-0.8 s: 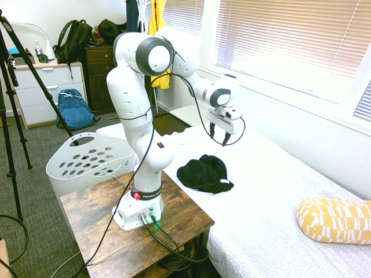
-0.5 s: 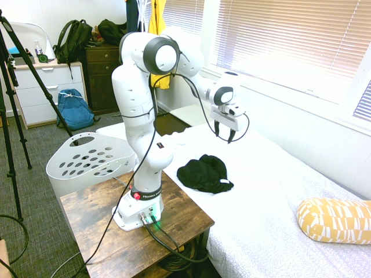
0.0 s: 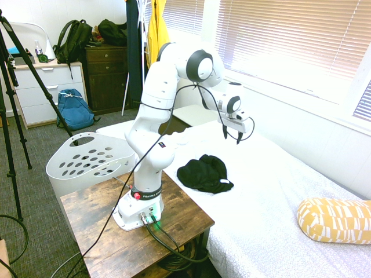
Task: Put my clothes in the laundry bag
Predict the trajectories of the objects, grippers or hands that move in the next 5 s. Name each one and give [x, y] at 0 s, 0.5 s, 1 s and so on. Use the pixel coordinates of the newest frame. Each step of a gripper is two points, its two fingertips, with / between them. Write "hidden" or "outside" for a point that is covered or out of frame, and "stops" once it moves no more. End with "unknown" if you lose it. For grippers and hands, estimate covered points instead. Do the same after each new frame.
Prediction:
black garment: [205, 174] [205, 174] [205, 174] [205, 174] [205, 175] [206, 172] [206, 170] [204, 146] [185, 120] [153, 102] [130, 103]
gripper: [238, 143]/[228, 138] [224, 154]/[215, 148] [216, 166]/[207, 160] [213, 168]/[206, 163] [212, 169]/[209, 167] [212, 169]/[212, 168] [215, 146]/[215, 146] [212, 106]/[212, 106] [192, 69]/[192, 69] [157, 37]/[157, 37] [123, 29]/[123, 29]

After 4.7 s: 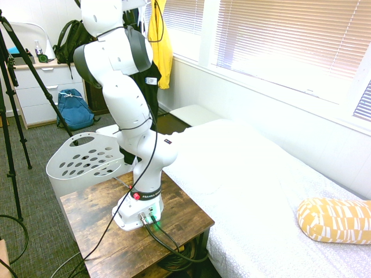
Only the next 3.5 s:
black garment: [139, 96] [123, 110] [108, 124] [115, 133] [115, 134] [115, 135] stops
gripper: [138, 31]/[138, 31] [106, 36]/[106, 36] [97, 62]/[97, 62] [108, 87]/[108, 87] [106, 91]/[105, 91] [109, 91]/[103, 91] [115, 91]/[102, 91] [118, 90]/[101, 92]

